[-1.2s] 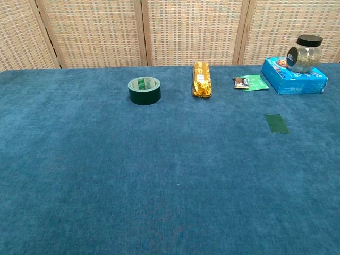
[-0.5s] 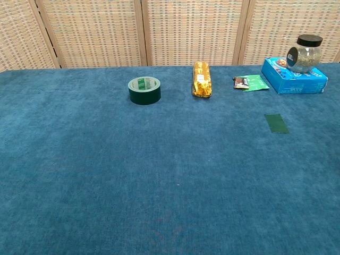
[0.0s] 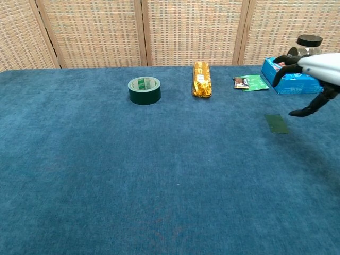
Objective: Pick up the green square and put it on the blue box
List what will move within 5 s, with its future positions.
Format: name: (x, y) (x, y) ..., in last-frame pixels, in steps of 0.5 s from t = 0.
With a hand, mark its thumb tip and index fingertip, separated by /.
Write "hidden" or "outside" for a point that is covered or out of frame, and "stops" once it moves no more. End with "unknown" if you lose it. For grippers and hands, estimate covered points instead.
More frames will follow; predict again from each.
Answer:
five-fingered robot hand: (290, 114)/(274, 86) (276, 123)/(261, 101) (275, 130)/(261, 111) (276, 135)/(263, 116) (278, 131)/(266, 115) (283, 122)/(270, 104) (282, 119)/(270, 100) (280, 132)/(267, 114) (281, 133)/(270, 116) (281, 131)/(273, 117) (281, 132)/(278, 123)

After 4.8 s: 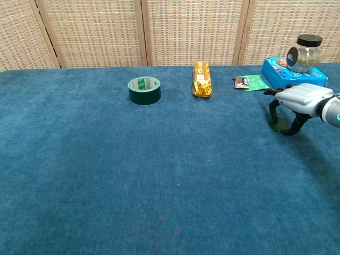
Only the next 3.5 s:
dark green tape square: (277, 123) (277, 123) (276, 123) (277, 121) (279, 112) (287, 85) (301, 68) (304, 127)
five-fingered robot hand: (281, 132)/(276, 122) (281, 132)/(280, 125) (279, 131)/(280, 126) (278, 124)/(280, 120) (282, 109)/(285, 106) (294, 75)/(297, 72) (309, 45)/(312, 41) outside

